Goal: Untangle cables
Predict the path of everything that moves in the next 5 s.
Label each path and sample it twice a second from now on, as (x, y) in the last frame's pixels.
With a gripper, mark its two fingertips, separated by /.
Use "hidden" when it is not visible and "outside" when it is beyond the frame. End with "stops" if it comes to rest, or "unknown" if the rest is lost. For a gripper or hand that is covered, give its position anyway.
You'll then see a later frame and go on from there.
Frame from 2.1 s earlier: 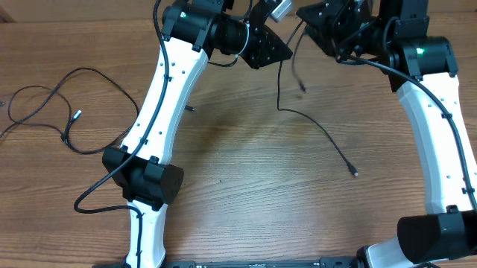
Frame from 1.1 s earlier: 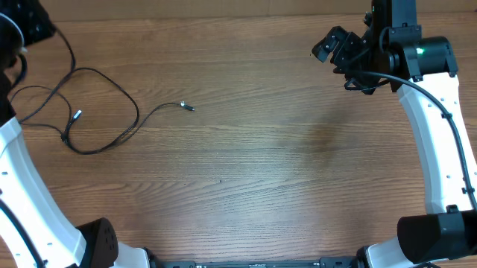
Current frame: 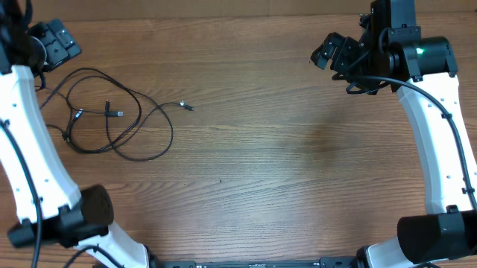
robot's left gripper: (25, 76)/(68, 49) (46, 85)/(94, 62) (59, 118)/(118, 104) (92, 135)/(141, 125) (147, 153)/(184, 150) (151, 174)/(186, 169) stops
robot's right gripper: (314, 58)/(347, 77) (314, 62)/(348, 78) (321, 68)/(358, 83) (321, 72)/(358, 86) (320, 59)/(358, 71) (340, 62)/(383, 67) (347, 75)/(392, 80) (346, 88)/(391, 97) (351, 72)/(397, 82) (379, 24)/(426, 33) (388, 79)/(435, 84)

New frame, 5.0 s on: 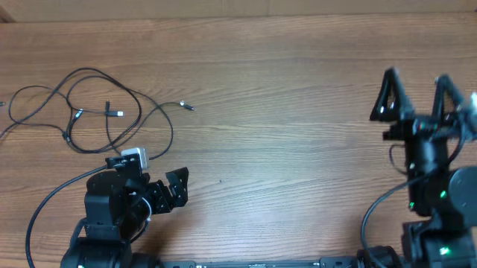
robot's left gripper: (150, 176)/(186, 171) (150, 176)/(186, 170) (150, 176)/(186, 170) (150, 176)/(186, 170) (150, 176)/(186, 170) (150, 177)/(186, 171) (128, 146)/(169, 147) (118, 145)/(163, 148) (125, 154)/(167, 155) stops
robot's right gripper: (390, 75)/(437, 80) (369, 124)/(410, 126) (355, 142)/(392, 144) (346, 147)/(381, 149) stops

